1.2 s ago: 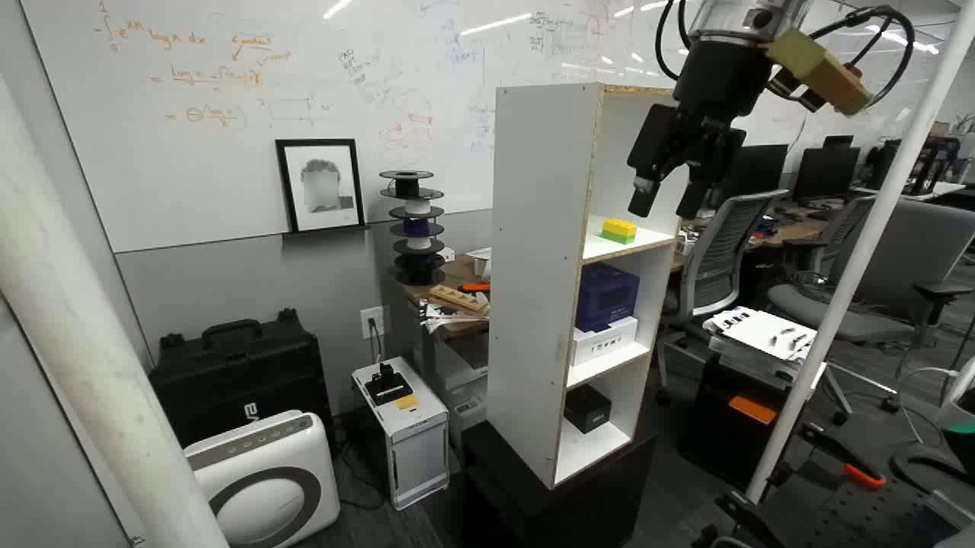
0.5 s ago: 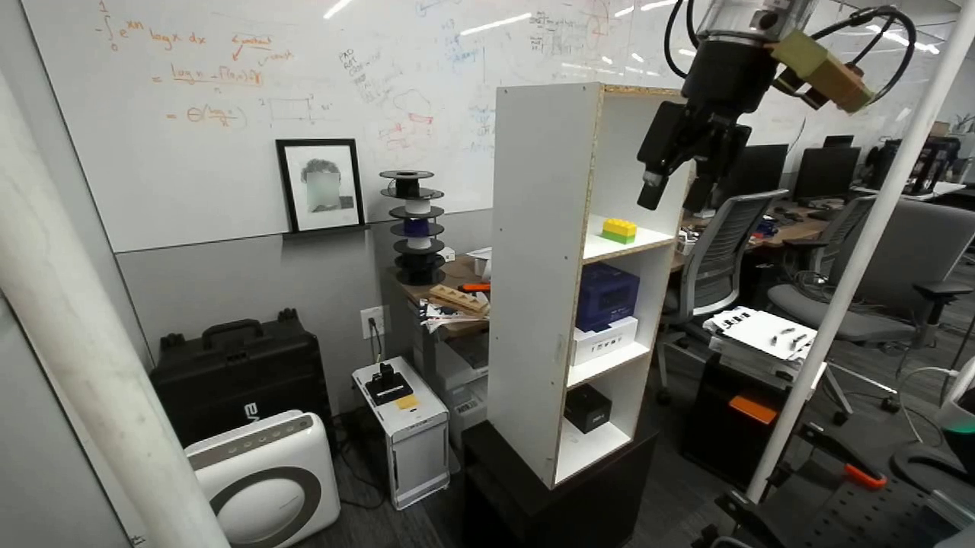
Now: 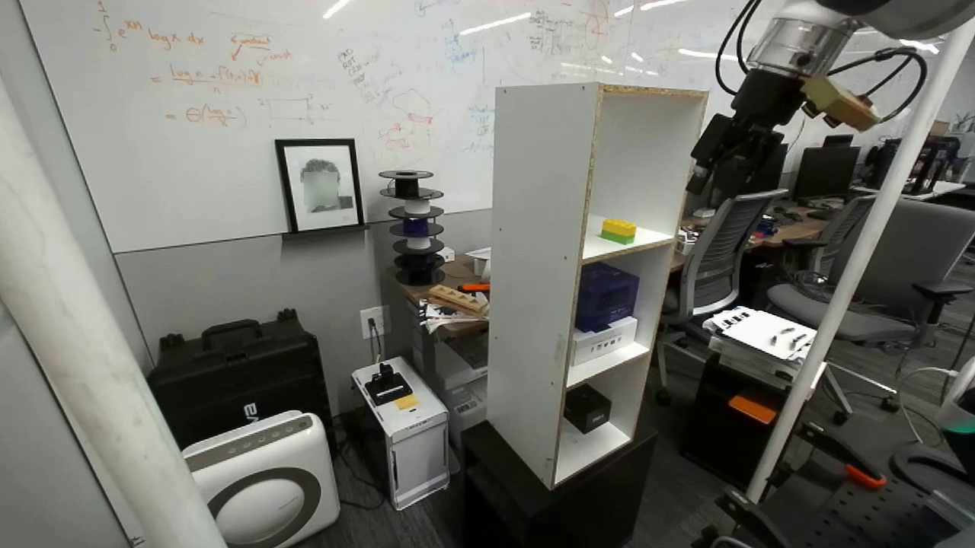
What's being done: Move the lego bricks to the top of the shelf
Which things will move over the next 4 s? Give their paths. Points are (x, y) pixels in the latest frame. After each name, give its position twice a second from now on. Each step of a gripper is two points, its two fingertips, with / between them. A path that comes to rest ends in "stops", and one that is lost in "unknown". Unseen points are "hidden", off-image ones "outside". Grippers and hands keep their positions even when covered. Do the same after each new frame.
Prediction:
yellow and green lego bricks: (619, 231) (619, 231) (619, 231) (620, 232) (629, 229) (665, 143) (663, 63) (648, 49) (633, 67)
gripper: (726, 197)/(694, 195) (687, 217)/(655, 219) (652, 225)/(622, 230) (627, 234)/(608, 238) (639, 240)/(626, 239) (677, 165)/(663, 163) (681, 40)/(665, 32) (641, 85)/(621, 78) (671, 51)/(624, 37)

